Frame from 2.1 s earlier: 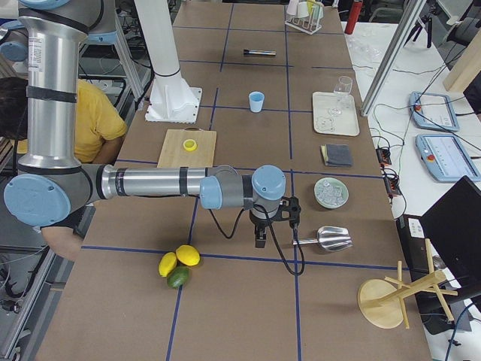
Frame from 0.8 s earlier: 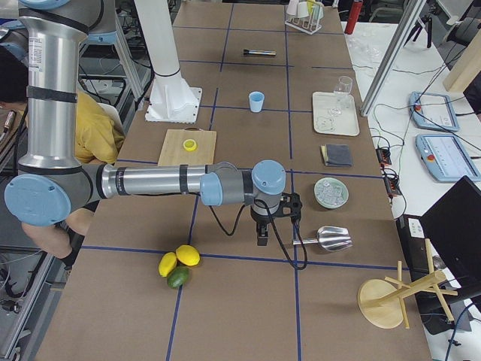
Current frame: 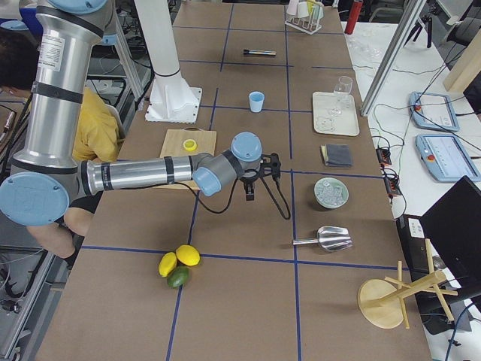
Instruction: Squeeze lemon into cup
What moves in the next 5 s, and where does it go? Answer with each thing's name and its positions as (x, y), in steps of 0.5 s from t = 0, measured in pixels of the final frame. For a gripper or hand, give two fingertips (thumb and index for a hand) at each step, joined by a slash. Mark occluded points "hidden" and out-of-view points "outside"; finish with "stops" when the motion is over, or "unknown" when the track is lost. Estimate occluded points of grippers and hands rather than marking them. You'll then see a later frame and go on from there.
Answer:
hand on the left: outside outside outside (47, 193)/(41, 199) (47, 192)/(41, 198) (48, 191)/(44, 198) (57, 193)/(54, 202) (66, 195)/(63, 206) (71, 198)/(70, 209) (78, 203)/(78, 213) (84, 207)/(84, 216)
hand on the right: outside outside outside (41, 192)/(37, 200) (39, 189)/(35, 199) (40, 188)/(36, 199) (51, 189)/(48, 199) (62, 191)/(60, 200) (65, 183)/(63, 195) (61, 169)/(58, 178) (55, 154)/(51, 159)
robot's right gripper: (248, 172)/(249, 194) (228, 142)/(228, 161) (202, 131)/(201, 148) (191, 136)/(192, 151) (190, 139)/(190, 154) (191, 137)/(191, 150) (192, 139)/(192, 150) (193, 141)/(193, 150) (193, 140)/(193, 148) (196, 139)/(195, 145) (198, 136)/(197, 142)

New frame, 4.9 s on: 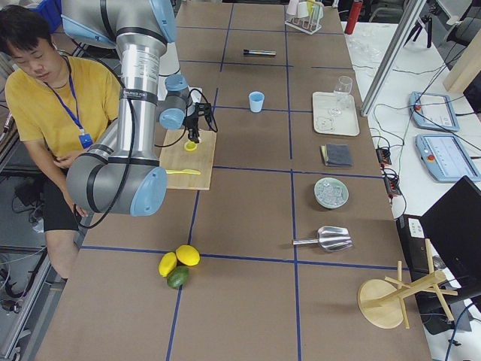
lemon slice: (195, 139) (206, 130) (220, 119) (241, 101) hidden hidden hidden hidden hidden hidden hidden
hand on the left: (83, 208)/(84, 217) (86, 203)/(84, 213) (87, 199)/(84, 209) (88, 195)/(85, 206) (89, 194)/(86, 205) (88, 194)/(86, 205) (88, 193)/(86, 205) (88, 193)/(86, 204) (88, 193)/(86, 204) (85, 192)/(82, 203) (78, 192)/(76, 203)
hand on the right: (57, 158)/(54, 163) (39, 129)/(35, 134) (27, 114)/(23, 119) (28, 130)/(23, 138) (29, 137)/(24, 145) (31, 136)/(26, 145) (32, 136)/(29, 145) (32, 136)/(28, 145) (29, 137)/(24, 146) (36, 147)/(32, 157) (52, 165)/(49, 176)
robot's left gripper: outside outside outside outside outside outside outside outside/(268, 3) (270, 24)/(269, 30) (267, 40)/(267, 46) (266, 50)/(266, 57)
robot's right gripper: (198, 137)/(197, 143) (202, 130)/(202, 136) (224, 113)/(223, 119) (246, 96)/(245, 101) (260, 90)/(259, 95) (261, 91)/(260, 98) (259, 88)/(256, 99) (254, 87)/(252, 101) (253, 107)/(251, 122) (251, 120)/(249, 135) (250, 122)/(249, 138)

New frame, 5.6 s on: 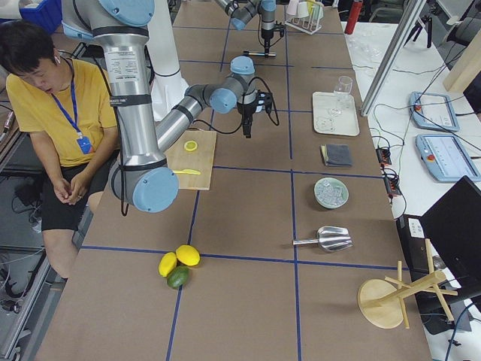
metal muddler with black tip: (259, 53) (260, 49) (261, 45) (262, 44) (264, 57) (264, 67) (264, 74) (264, 80) (264, 86) stops
robot's left gripper: (266, 54)/(266, 57) (267, 50)/(267, 53) (269, 38)/(268, 39) (271, 41)/(269, 43) (271, 53)/(269, 55) (271, 63)/(268, 64) (276, 69)/(273, 71) (273, 72)/(271, 75) (271, 80)/(268, 82) (270, 83)/(267, 86) (269, 84)/(267, 87)

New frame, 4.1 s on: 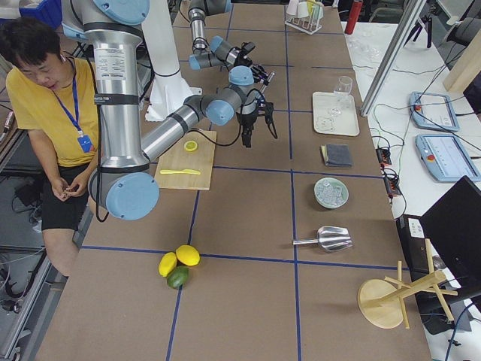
metal muddler with black tip: (264, 87) (263, 85) (263, 83) (262, 81) (264, 76) (266, 69) (266, 63) (263, 55) (259, 48) stops
robot's left gripper: (270, 81)/(268, 83) (269, 84)/(267, 86) (269, 84)/(267, 87) (268, 77)/(265, 80) (273, 62)/(270, 65) (276, 65)/(272, 67) (275, 59)/(273, 61) (268, 45)/(267, 47) stops

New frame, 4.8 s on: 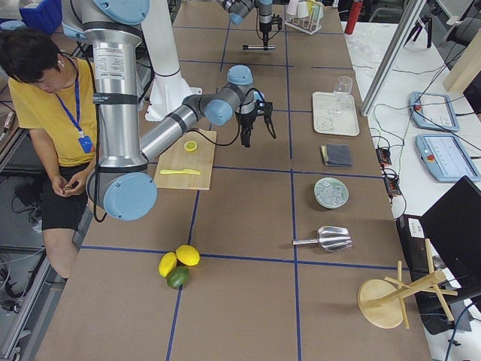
robot's left gripper: (266, 47)/(265, 50) (265, 47)/(265, 50) (265, 48)/(265, 50) (265, 48)/(265, 50) (265, 47)/(265, 51) (267, 40)/(265, 47) (273, 9)/(268, 16) outside outside outside outside
robot's right gripper: (250, 130)/(248, 146) (250, 130)/(248, 147) (250, 130)/(248, 147) (250, 130)/(247, 147) (250, 130)/(248, 146) (250, 131)/(247, 147) (252, 156)/(253, 174) (256, 213)/(260, 237) (251, 229)/(255, 256) stops

